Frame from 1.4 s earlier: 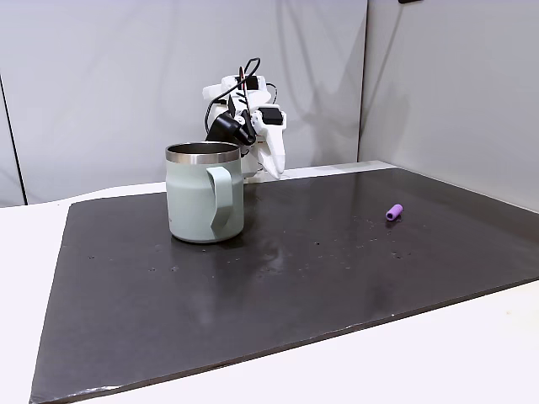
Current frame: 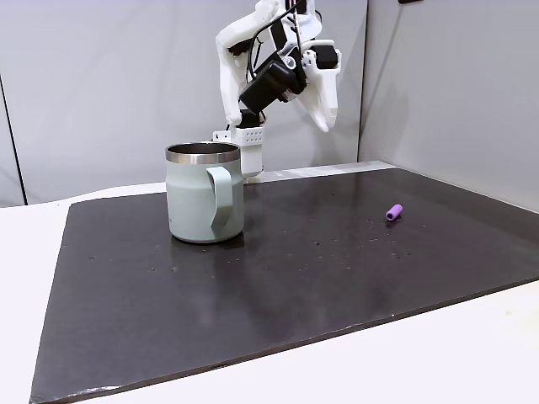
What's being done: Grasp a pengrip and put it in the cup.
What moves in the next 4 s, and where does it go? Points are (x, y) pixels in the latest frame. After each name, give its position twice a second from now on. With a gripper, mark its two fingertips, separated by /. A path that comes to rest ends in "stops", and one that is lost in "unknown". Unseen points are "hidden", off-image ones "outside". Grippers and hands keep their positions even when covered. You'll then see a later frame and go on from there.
purple pen grip: (394, 212) (394, 212) (394, 212) (394, 212) (393, 212) (381, 198) (337, 125) (259, 84) (204, 88)
white robot gripper: (325, 131)/(332, 126) (343, 155)/(359, 153) (362, 178)/(386, 180) (380, 201)/(413, 206) (385, 214)/(415, 220) (380, 199)/(390, 201) (339, 127)/(348, 126) (263, 88)/(269, 86) (211, 92)/(215, 92)

